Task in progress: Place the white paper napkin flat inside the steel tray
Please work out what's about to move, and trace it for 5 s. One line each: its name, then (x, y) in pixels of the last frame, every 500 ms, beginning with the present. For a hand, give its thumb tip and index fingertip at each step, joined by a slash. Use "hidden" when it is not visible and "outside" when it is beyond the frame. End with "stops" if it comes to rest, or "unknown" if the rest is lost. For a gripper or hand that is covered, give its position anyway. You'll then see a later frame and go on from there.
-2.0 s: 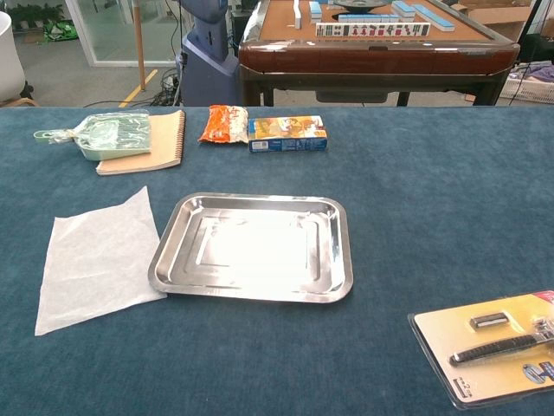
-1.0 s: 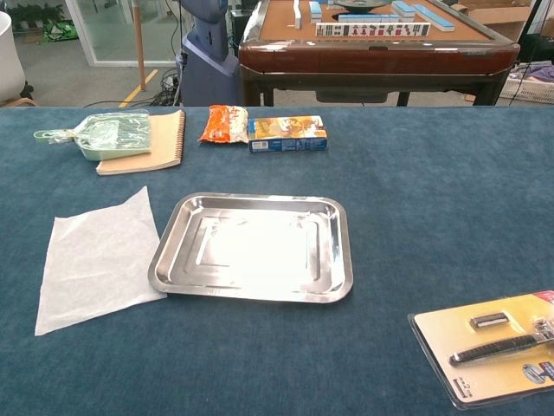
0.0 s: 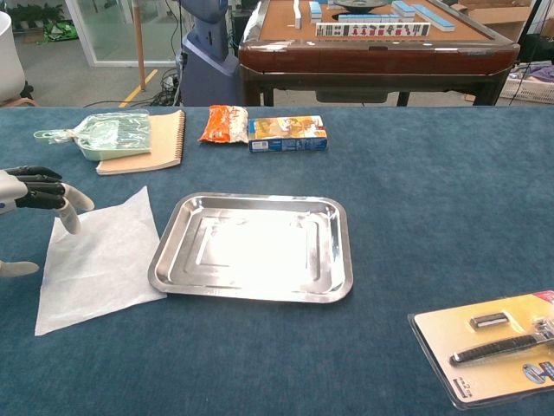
white paper napkin: (100, 261) (100, 261) (100, 261) (106, 261) (113, 260) (126, 252) (128, 242) (129, 211) (154, 154) (219, 173) (256, 238)
five-fingered robot hand: (36, 268)/(75, 231) (40, 266)/(77, 231) (40, 269)/(76, 236) (49, 269)/(85, 236) (57, 268)/(89, 242) (72, 255)/(92, 248) (73, 224)/(84, 224) (79, 166)/(86, 168) (109, 107)/(117, 105) (177, 136)/(186, 137) (231, 202)/(237, 204)

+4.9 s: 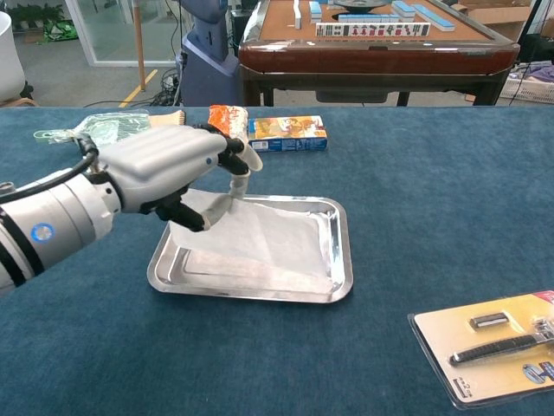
white paper napkin: (255, 236) (259, 248) (251, 263) (260, 250) (265, 243) (265, 243) (265, 243) (261, 242) (244, 245) (236, 251) (239, 252)
five-fingered robot hand: (229, 198)/(235, 200) (237, 214)/(242, 220) (227, 232)/(233, 236) (233, 251)/(259, 231) (245, 250)/(269, 227) (251, 220)/(256, 219) (240, 208)/(253, 209) (241, 221)/(252, 213) (224, 232)/(234, 223) (220, 236)/(231, 228) (230, 258)/(243, 250)

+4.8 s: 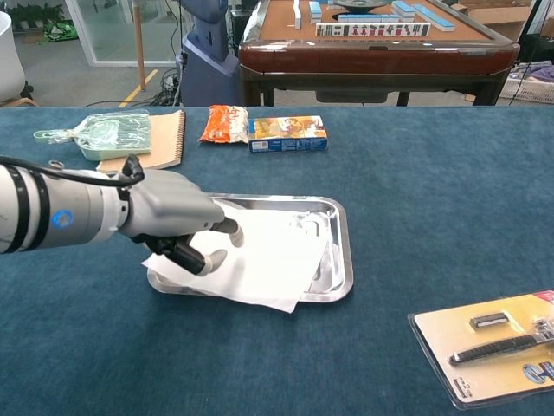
white paper napkin: (237, 253) (242, 251) (246, 248) (244, 242) (246, 242) (247, 243) (247, 243) (248, 244) (251, 246) stops
five-fingered robot hand: (224, 252)/(238, 244) (241, 269)/(252, 261) (255, 280)/(265, 271) (258, 266)/(263, 259) (253, 235)/(259, 230) (234, 203)/(241, 198) (217, 196)/(224, 188) (208, 202)/(215, 192) (204, 206)/(211, 196) (201, 193)/(214, 172) (107, 147)/(131, 96)

